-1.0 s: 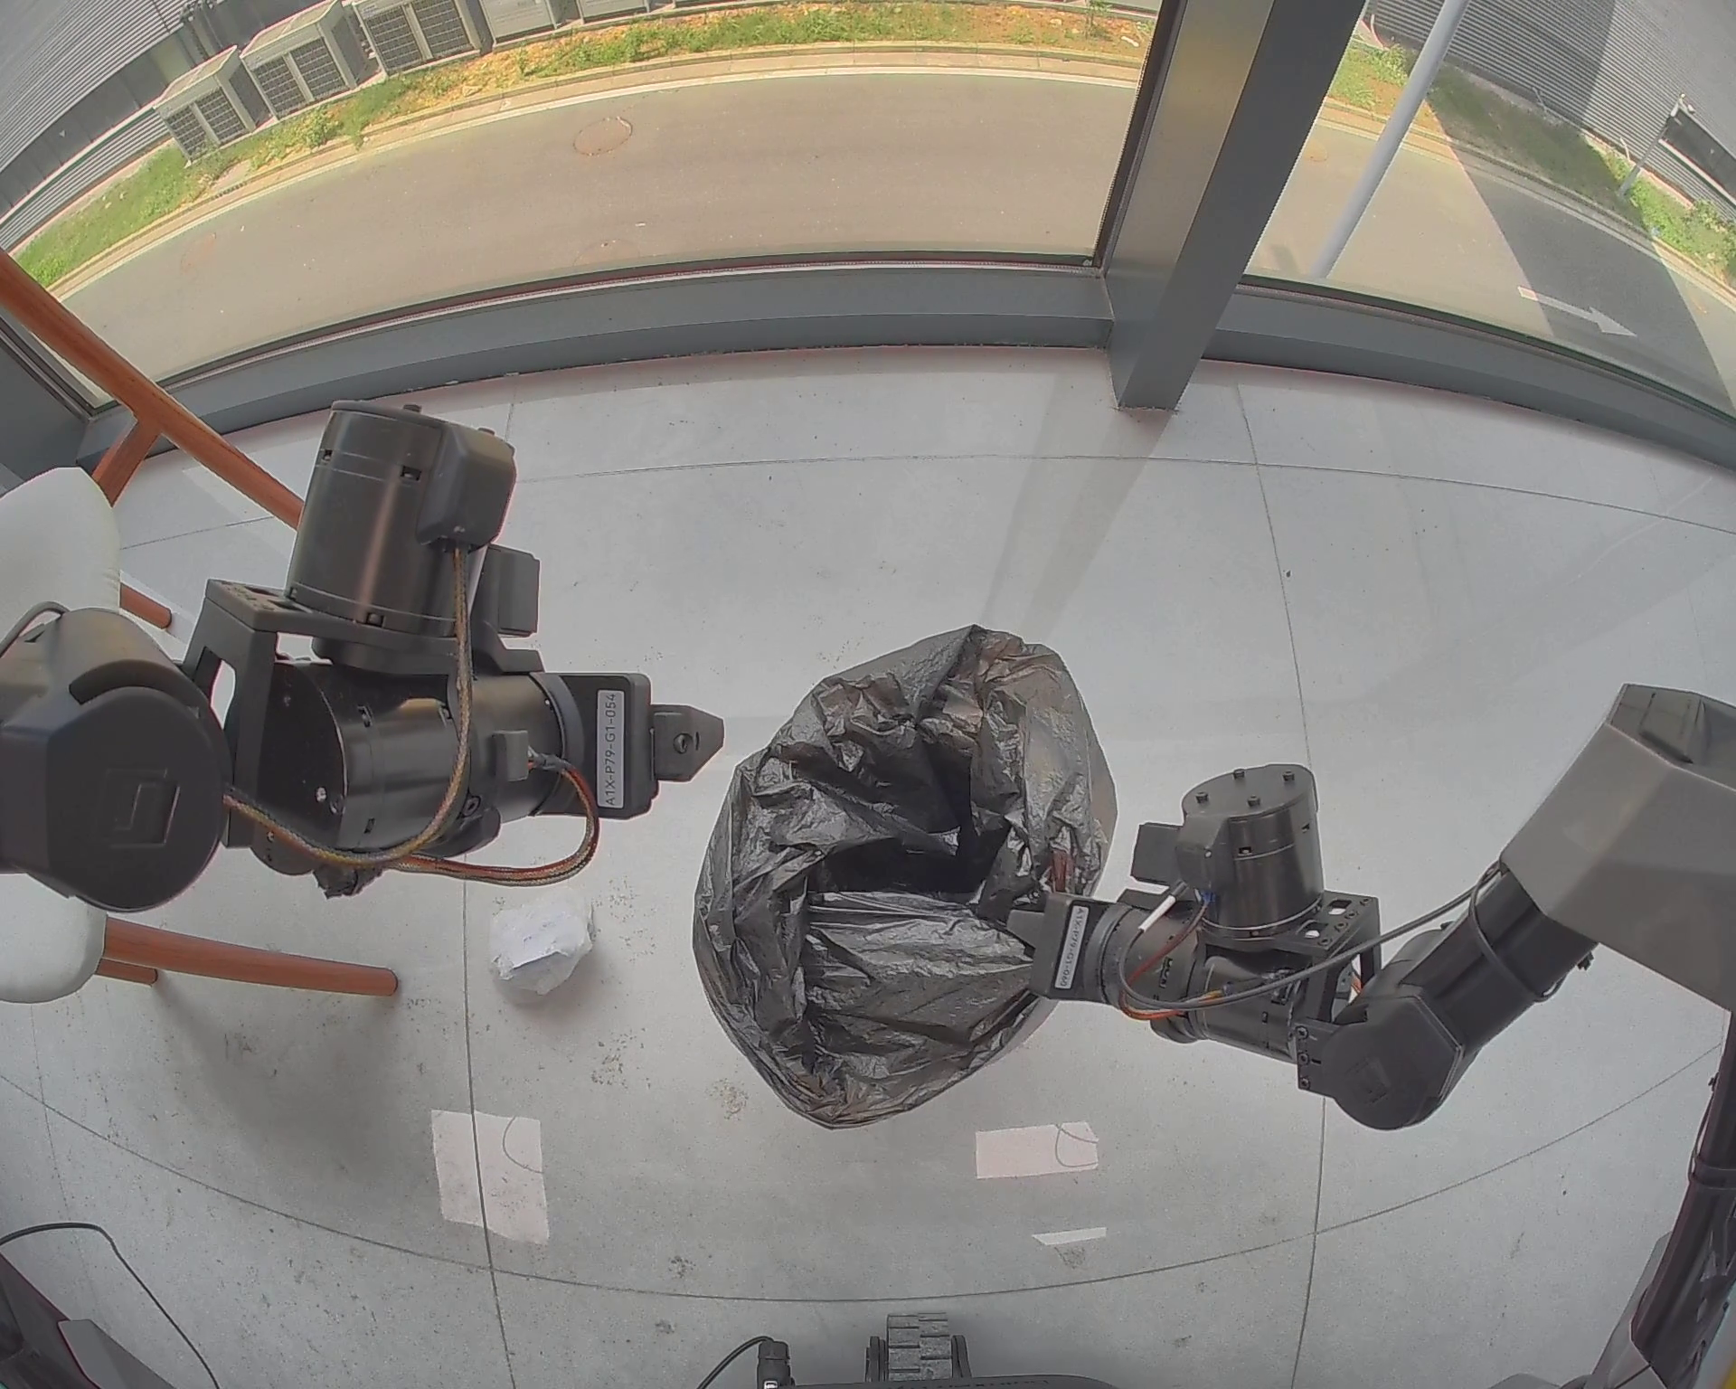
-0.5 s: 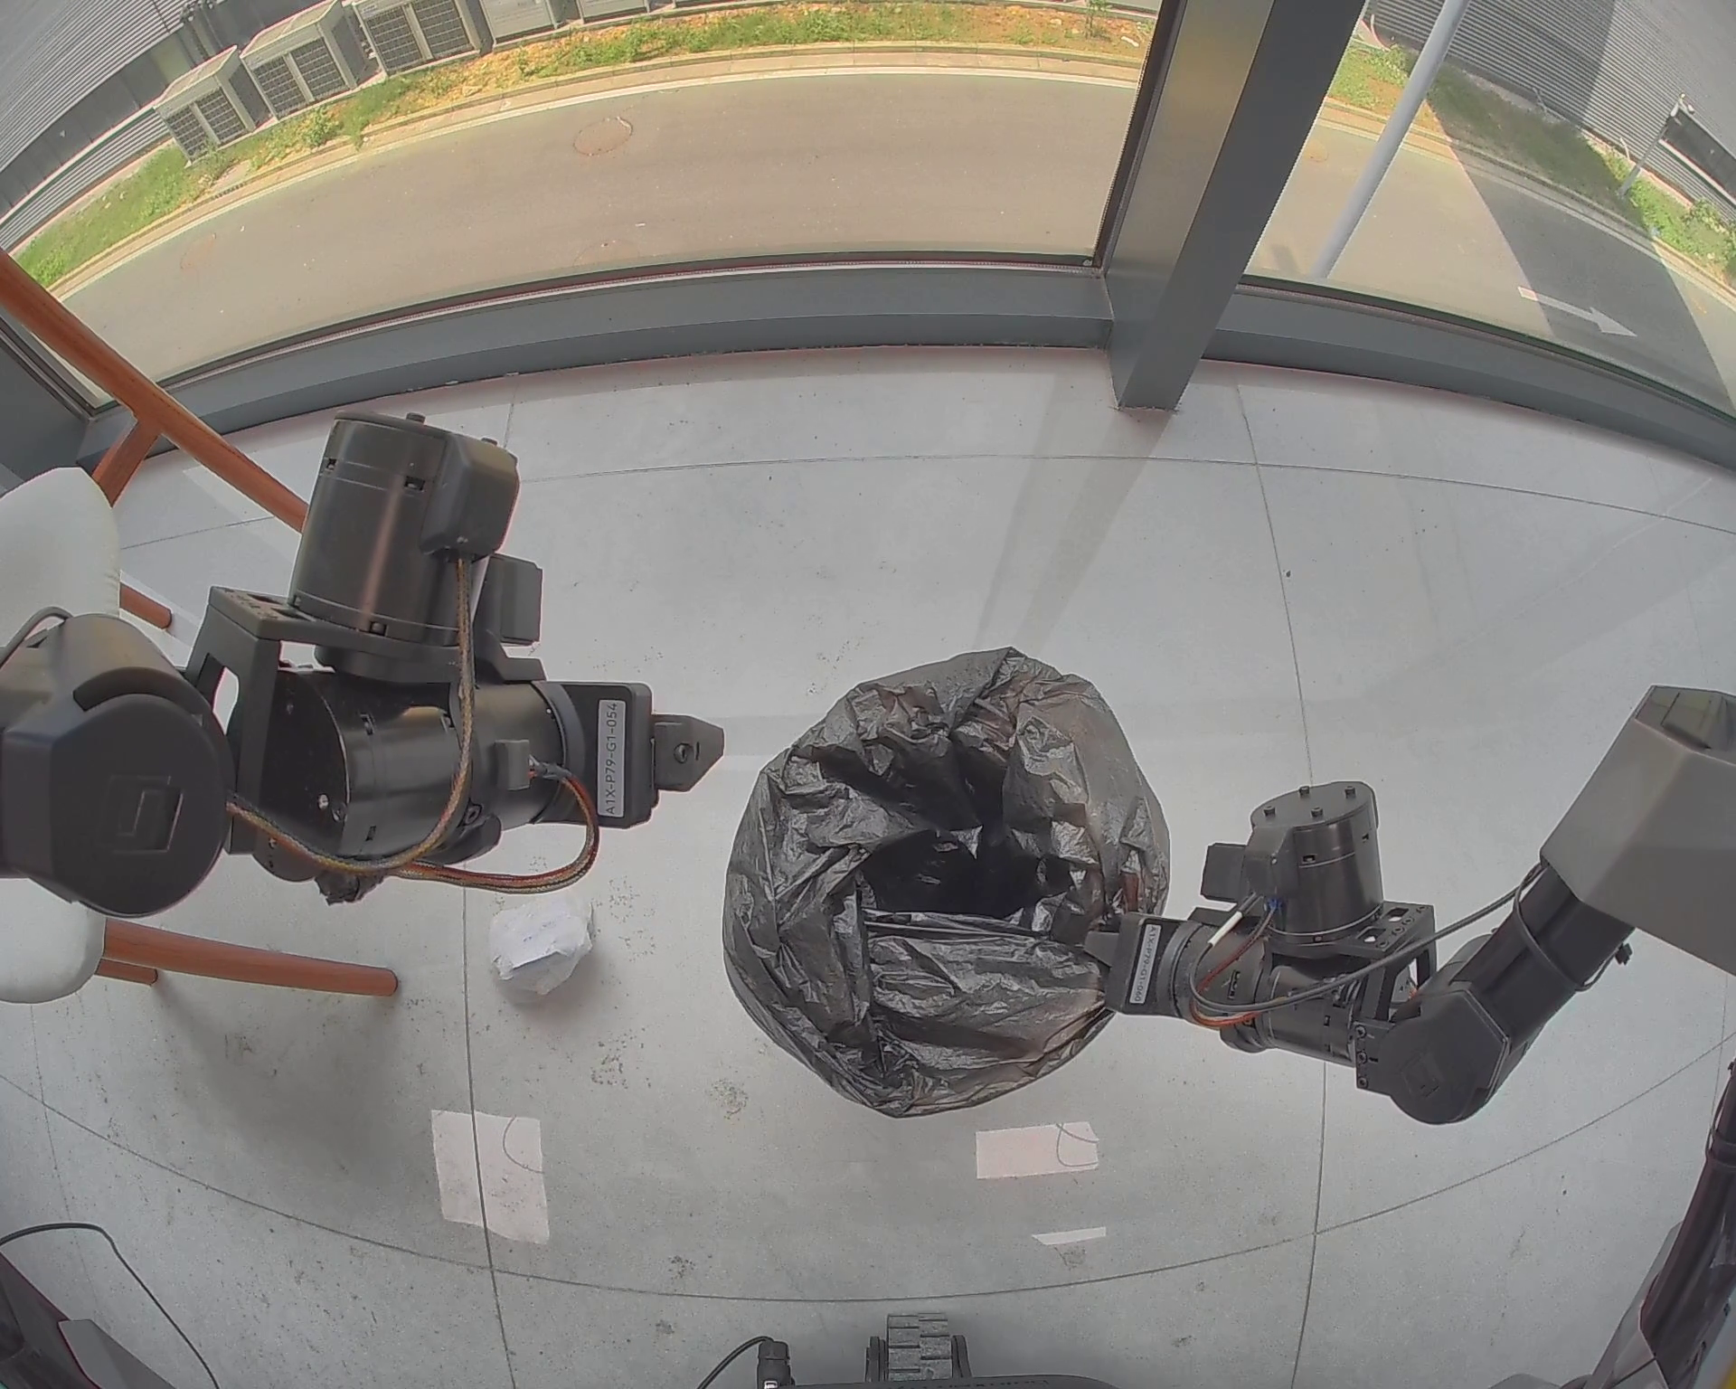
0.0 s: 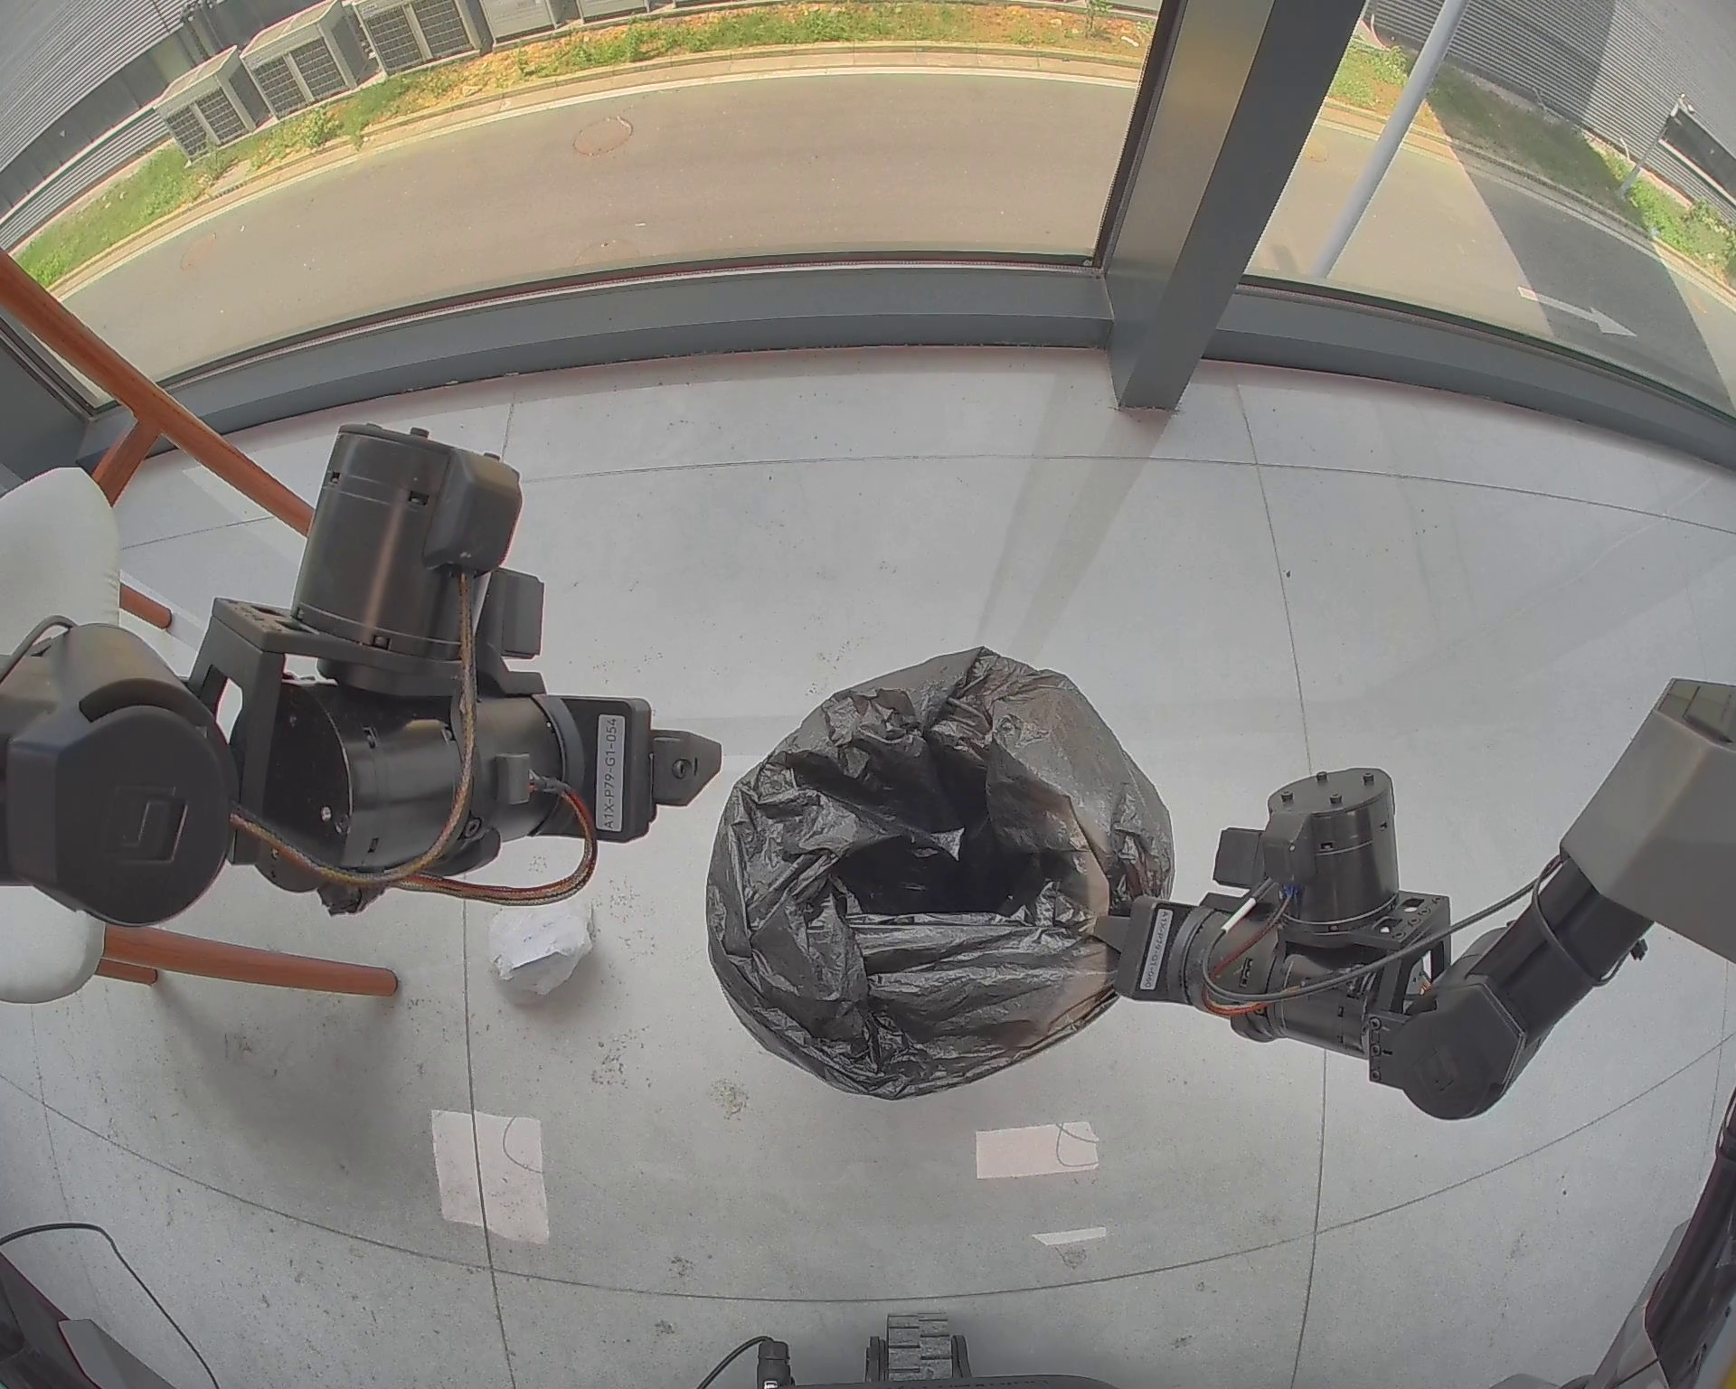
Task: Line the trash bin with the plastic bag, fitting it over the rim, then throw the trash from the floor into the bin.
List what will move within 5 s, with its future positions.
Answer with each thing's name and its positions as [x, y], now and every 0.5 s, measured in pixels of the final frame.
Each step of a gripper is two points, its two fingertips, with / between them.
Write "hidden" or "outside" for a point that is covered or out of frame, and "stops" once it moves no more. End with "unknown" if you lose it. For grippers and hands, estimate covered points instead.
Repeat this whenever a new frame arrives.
black plastic bag: [938, 871] [916, 896] stops
crumpled white trash: [540, 941] [540, 941] [540, 941] [540, 941] [540, 941] [540, 941] [540, 941] [540, 941] [548, 939] [521, 919] [494, 899]
robot's left gripper: [530, 748]/[709, 761] [530, 755]/[708, 768] [502, 768]/[680, 786] [374, 903]/[533, 933] [365, 922]/[501, 938] [437, 941]/[559, 979] [449, 938]/[556, 980] [477, 943]/[577, 986] [489, 937]/[585, 976] [531, 954]/[539, 958] [508, 917]/[515, 920]
robot's right gripper: [1100, 932]/[1106, 933] [1079, 987]/[1171, 996] [1097, 873]/[1206, 904] [1210, 838]/[1306, 887] [1254, 822]/[1344, 875] [1260, 838]/[1350, 889] stops

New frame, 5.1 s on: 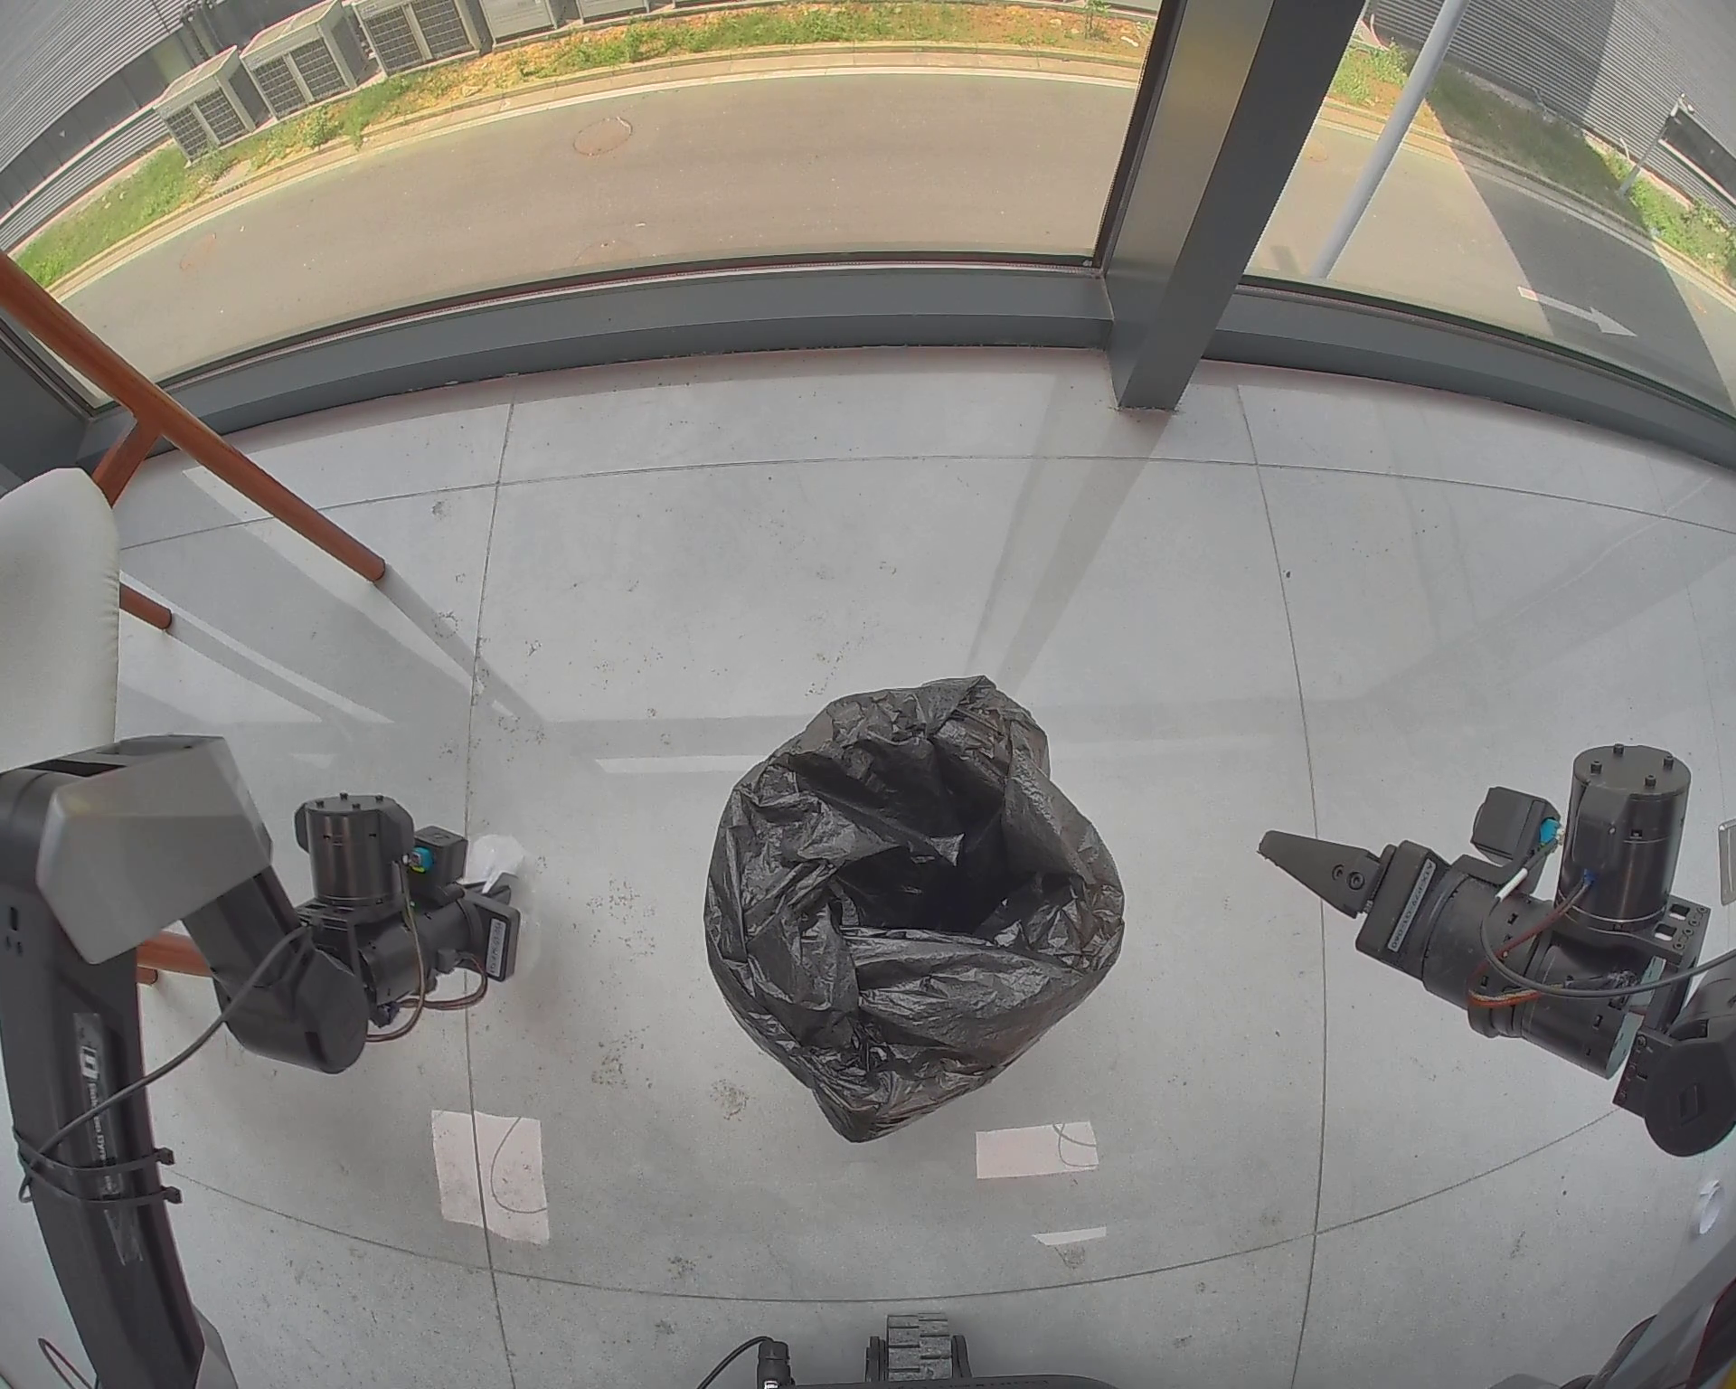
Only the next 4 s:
crumpled white trash: [488, 895] [604, 814] [791, 767] [886, 807] [904, 863] [914, 892] [922, 914] stops
robot's left gripper: [496, 896]/[504, 899] [599, 808]/[607, 811] [774, 683]/[785, 688] [887, 786]/[898, 792] [819, 781]/[977, 880] [589, 673]/[761, 724] [134, 806]/[263, 815] [46, 1073]/[159, 1099] [112, 1171]/[244, 1251]
robot's right gripper: [1266, 850]/[1356, 901] [1269, 863]/[1359, 912] [1269, 901]/[1359, 945] [1274, 918]/[1364, 959] [1295, 943]/[1384, 982] [1452, 843]/[1518, 895] [1603, 963]/[1667, 956] [1636, 1119]/[1715, 1070] [1620, 1158]/[1714, 1104]

